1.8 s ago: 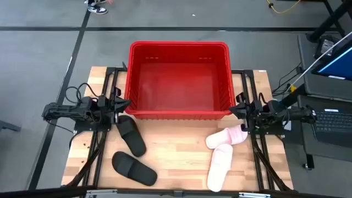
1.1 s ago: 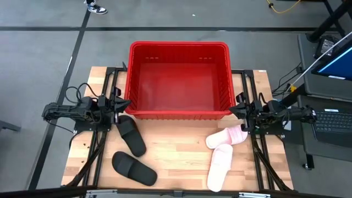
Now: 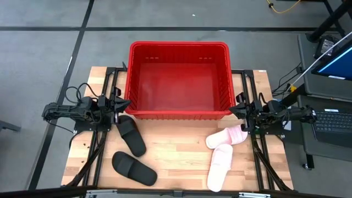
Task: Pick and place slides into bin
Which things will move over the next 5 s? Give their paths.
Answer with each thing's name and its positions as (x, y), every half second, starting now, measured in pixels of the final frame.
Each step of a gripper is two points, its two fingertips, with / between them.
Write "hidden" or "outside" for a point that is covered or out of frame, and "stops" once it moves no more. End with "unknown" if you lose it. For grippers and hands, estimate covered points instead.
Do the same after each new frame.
robot's left gripper: (131, 102)/(131, 102) (131, 102)/(131, 102) (131, 102)/(131, 102) (131, 102)/(131, 102) (131, 101)/(131, 102) (124, 98)/(124, 98) (125, 100)/(125, 100) (128, 101)/(128, 101) (128, 101)/(128, 101) (128, 99)/(128, 99) (128, 97)/(128, 97)
robot's right gripper: (229, 108)/(229, 108) (229, 108)/(229, 108) (229, 108)/(229, 108) (229, 108)/(229, 108) (230, 107)/(230, 107) (237, 107)/(237, 107) (233, 110)/(232, 110) (214, 113)/(214, 113) (210, 114)/(210, 114) stops

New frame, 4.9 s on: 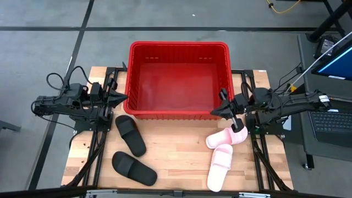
robot's left gripper: (128, 97)/(128, 97) (127, 96)/(127, 96) (127, 90)/(127, 90) (141, 103)/(141, 103) (147, 111)/(147, 111) (144, 113)/(144, 114) (142, 114)/(142, 114) (142, 114)/(142, 115) (143, 112)/(143, 114) stops
robot's right gripper: (211, 113)/(211, 113) (207, 111)/(207, 111) (209, 108)/(209, 108) (202, 119)/(202, 119) (203, 130)/(203, 130) (205, 138)/(205, 138) (216, 142)/(216, 142) (217, 142)/(218, 141) (216, 144)/(221, 141) (214, 147)/(220, 144) (225, 140)/(231, 137)

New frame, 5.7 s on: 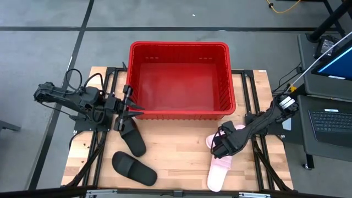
pink slide sandal: (227, 136) (227, 136) (227, 136) (226, 136) (225, 137) (223, 137) (223, 137) (219, 139) (211, 144) (206, 146) (202, 133)
robot's right gripper: (229, 138)/(234, 136) (228, 137)/(234, 136) (228, 137)/(234, 136) (231, 135)/(236, 134) (232, 135)/(232, 135) (230, 135)/(230, 135) (230, 133)/(230, 133) (227, 135)/(227, 135) (221, 138)/(221, 138) (213, 138)/(213, 138) (204, 128)/(205, 127)

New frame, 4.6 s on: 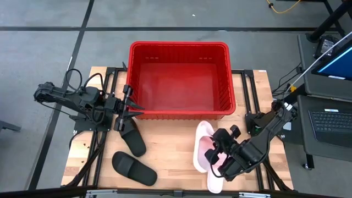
pink slide sandal: (205, 146) (202, 129) (198, 112) (202, 92) (207, 76) (209, 75) (209, 79) (208, 76) (209, 76) stops
robot's left gripper: (144, 109)/(143, 113) (144, 109)/(143, 113) (144, 107)/(144, 110) (138, 94)/(138, 97) (138, 84)/(139, 87) stops
robot's right gripper: (210, 137)/(211, 137) (204, 124)/(204, 123) (201, 103)/(201, 103) (206, 80)/(206, 80) (209, 66)/(209, 66) (211, 63)/(211, 63) (210, 71)/(210, 70) (207, 68)/(207, 68) (208, 69)/(208, 69) (208, 71)/(208, 71) (208, 72)/(208, 72)

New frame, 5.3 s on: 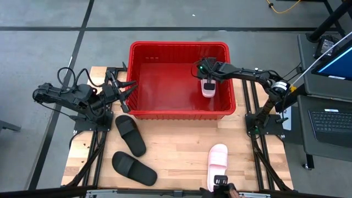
robot's left gripper: (137, 81)/(138, 84) (137, 82)/(138, 85) (137, 82)/(138, 85) (137, 82)/(138, 85) (137, 82)/(138, 85) (137, 82)/(138, 85) (137, 82)/(138, 85) (139, 87)/(140, 89) (141, 100)/(141, 100) (140, 109)/(140, 109) (141, 104)/(141, 105)
robot's right gripper: (207, 73)/(207, 73) (208, 74)/(208, 73) (208, 74)/(209, 73) (208, 74)/(208, 72) (208, 75)/(208, 71) (208, 75)/(209, 71) (205, 71)/(205, 69) (201, 68)/(201, 68) (192, 92)/(192, 92) (202, 124)/(202, 124) (216, 157)/(216, 157)

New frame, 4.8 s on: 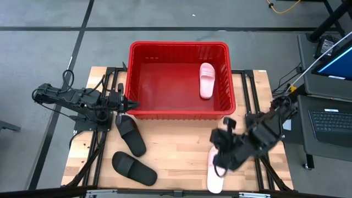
pink slide sandal: (217, 168) (217, 168) (217, 168) (217, 168) (217, 168) (217, 168) (217, 168) (217, 168) (218, 169) (216, 174) (208, 178)
robot's right gripper: (211, 142)/(211, 142) (224, 173)/(224, 173) (220, 178)/(221, 177) (214, 175)/(215, 172) (214, 178)/(216, 171) (219, 173)/(221, 166) (217, 168)/(219, 161) (218, 164)/(220, 158) (221, 162)/(221, 162) (218, 163)/(218, 163) (209, 166)/(209, 165)

